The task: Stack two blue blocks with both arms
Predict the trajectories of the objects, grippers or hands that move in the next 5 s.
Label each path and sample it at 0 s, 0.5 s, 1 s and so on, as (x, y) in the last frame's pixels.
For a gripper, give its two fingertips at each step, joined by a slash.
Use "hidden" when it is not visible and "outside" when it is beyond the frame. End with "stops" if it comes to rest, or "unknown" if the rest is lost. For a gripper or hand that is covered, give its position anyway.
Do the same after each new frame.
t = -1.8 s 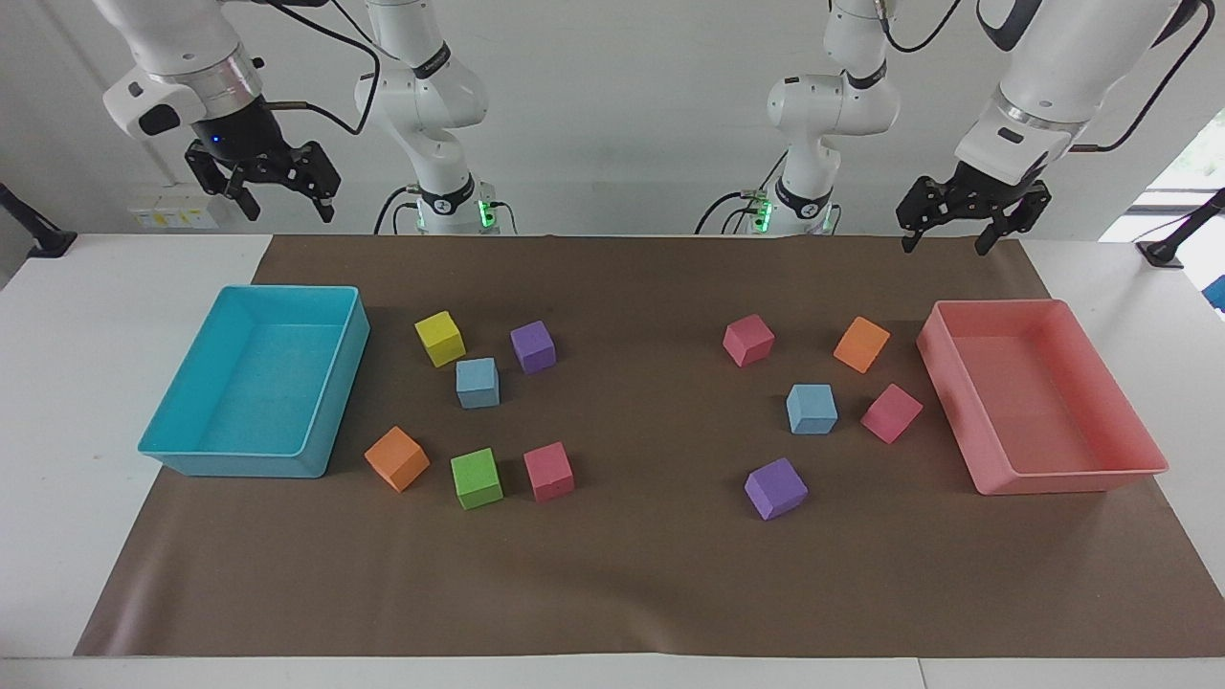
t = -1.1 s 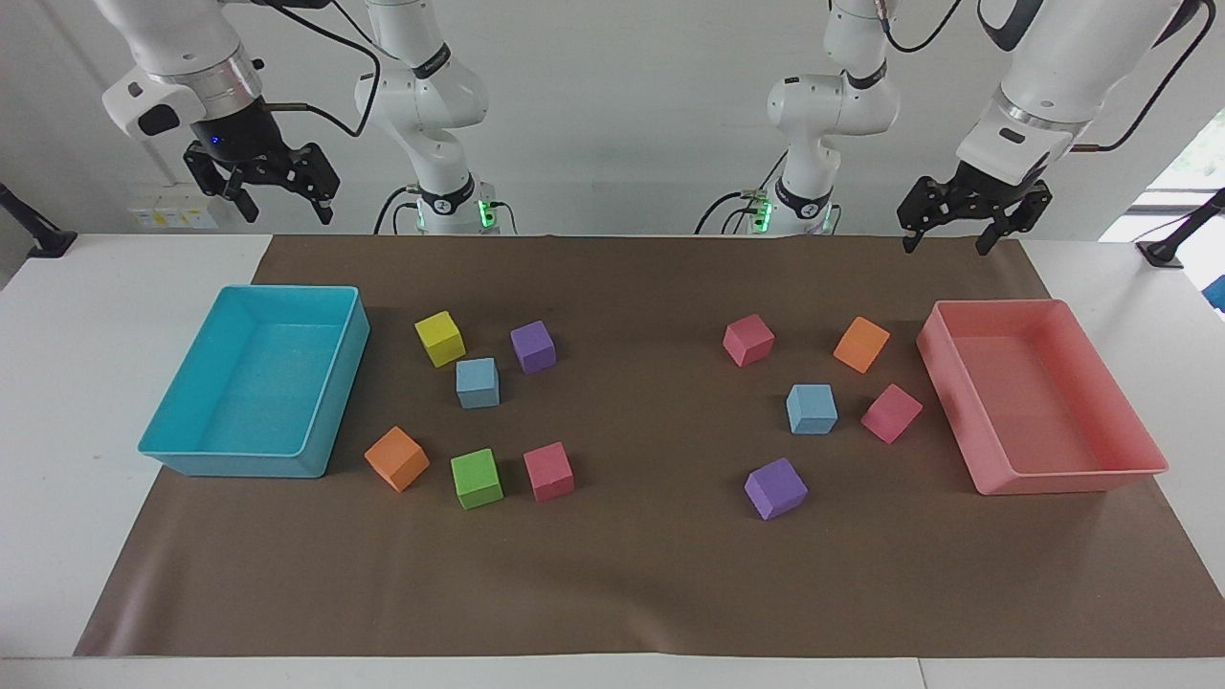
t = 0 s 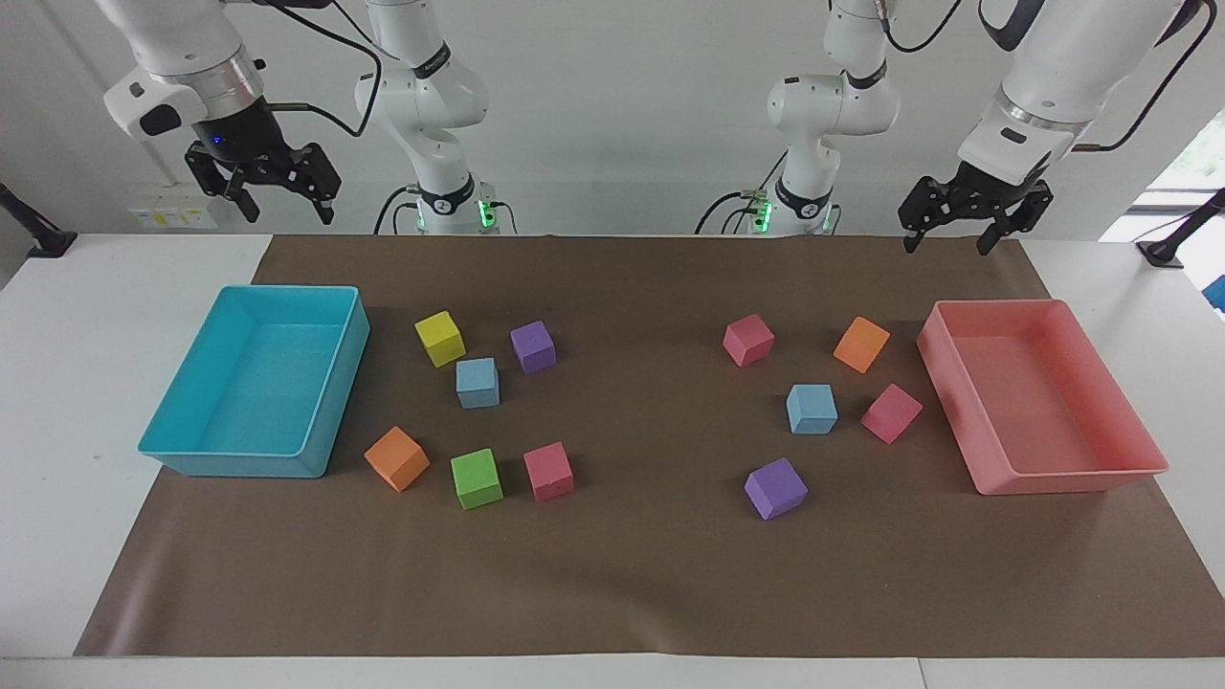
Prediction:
robot's right gripper: (257, 217)/(326, 219) (257, 217)/(326, 219) (257, 216)/(326, 219) (257, 216)/(326, 219) (276, 225)/(345, 226) (307, 241)/(375, 239) (362, 298)/(425, 291) (408, 351)/(467, 342) (435, 380)/(488, 364) (450, 385)/(500, 368) (456, 390)/(504, 373)

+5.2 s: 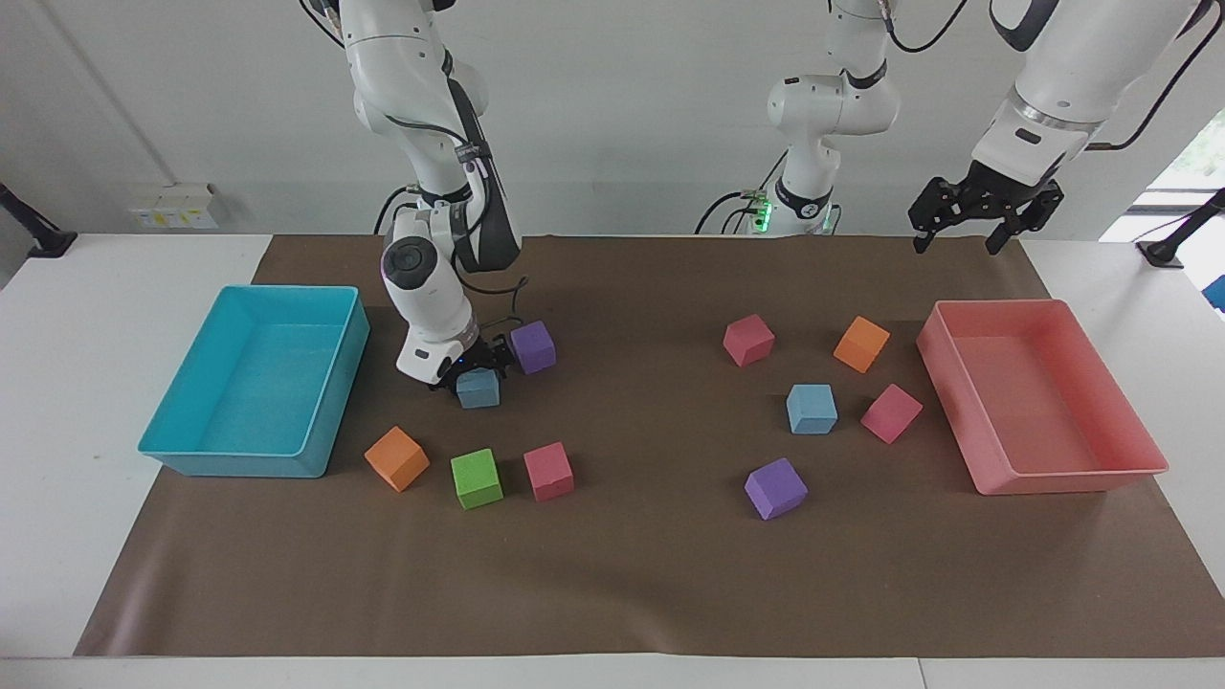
blue block: (477, 383) (474, 384) (468, 380) (507, 366) (578, 363) (631, 370) (640, 370) stops
robot's right gripper: (456, 392)/(501, 376) (461, 391)/(493, 380) (454, 387)/(488, 376) (482, 370)/(519, 362) (564, 363)/(600, 358) (620, 375)/(655, 372) stops

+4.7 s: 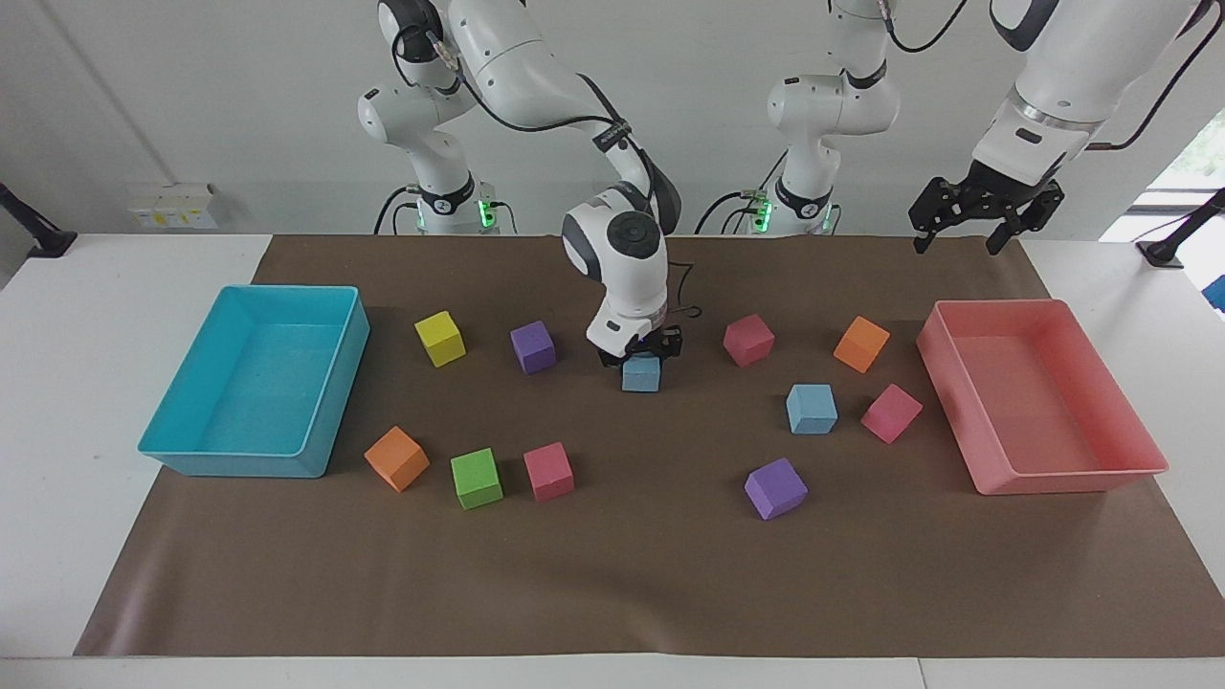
robot's left gripper: (925, 248)/(993, 247) (918, 247)/(987, 247) (914, 249)/(983, 249) (895, 265)/(963, 268) (864, 274)/(931, 279) (844, 311)/(907, 317) (826, 348)/(886, 354) (802, 382)/(859, 389) (791, 396)/(845, 404) stops
robot's right gripper: (623, 374)/(657, 369) (628, 376)/(658, 371) (626, 380)/(658, 374) (619, 377)/(667, 368) (607, 346)/(660, 336) (559, 318)/(614, 310) (573, 357)/(616, 341) (598, 368)/(602, 366) (606, 380)/(606, 380) stops

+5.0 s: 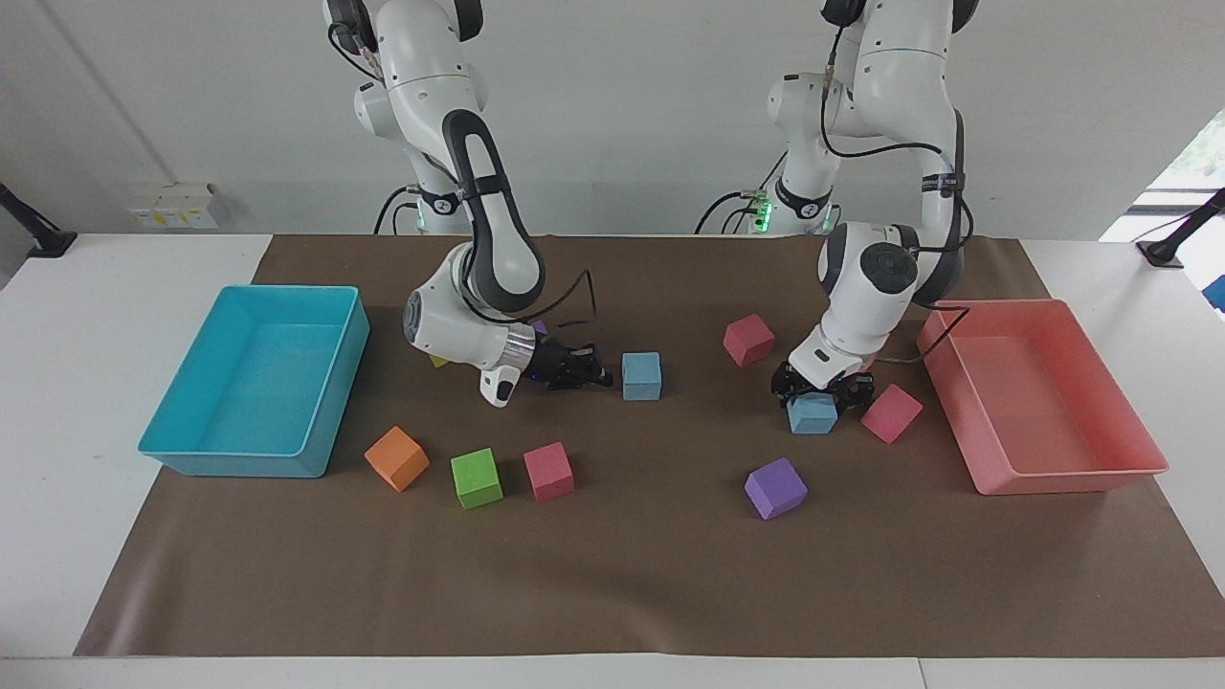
blue block: (812, 408) (812, 408) (813, 409) (821, 399) (804, 368) (752, 334) (667, 344) (647, 354) stops
robot's left gripper: (787, 404)/(839, 410) (790, 406)/(835, 412) (796, 409)/(828, 413) (802, 406)/(835, 410) (819, 354)/(856, 358) (730, 332)/(766, 334) (644, 348)/(678, 348) (627, 358)/(660, 357) stops

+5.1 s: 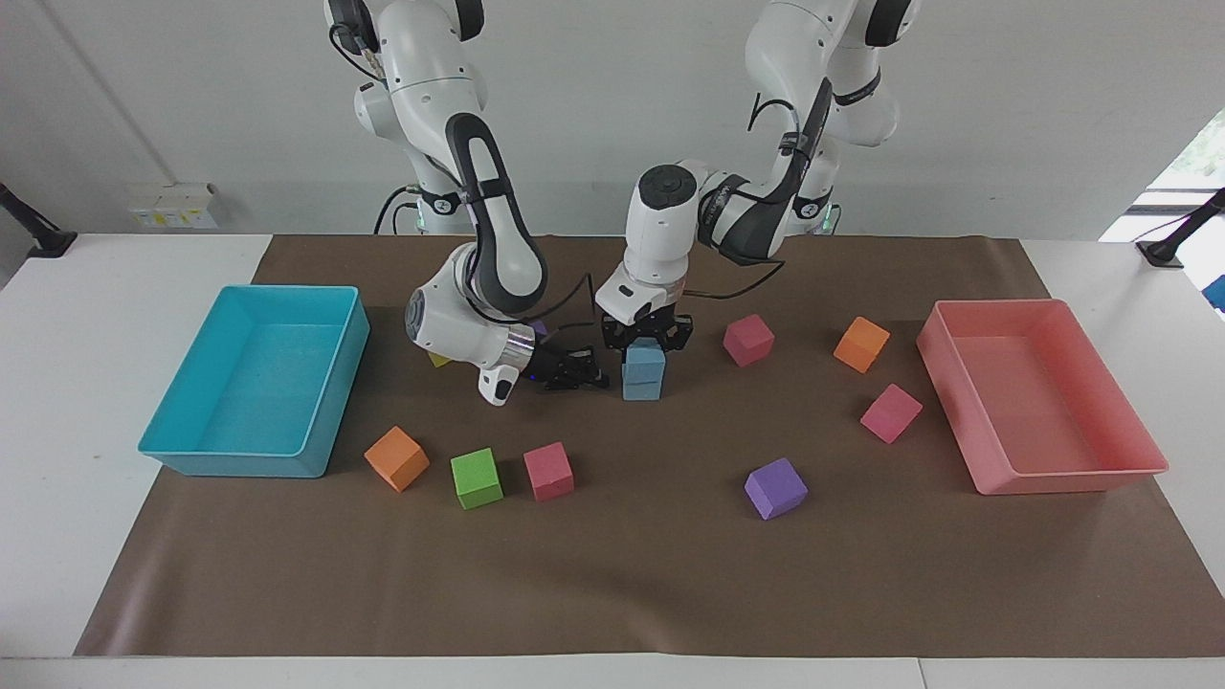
robot's left gripper: (626, 360)/(658, 361) (627, 360)/(659, 361) (626, 360)/(659, 360) (624, 359)/(662, 359) (617, 356)/(669, 357) (631, 335)/(686, 335) (758, 289)/(819, 292) (873, 257)/(939, 264) (908, 240)/(979, 246) stops
robot's right gripper: (606, 384)/(606, 384) (606, 384)/(606, 384) (606, 384)/(606, 384) (606, 384)/(606, 384) (606, 384)/(606, 384) (604, 385)/(604, 385) (554, 390)/(571, 379) (453, 374)/(508, 358) (342, 344)/(407, 336) (278, 266)/(347, 262) (241, 207)/(315, 207)

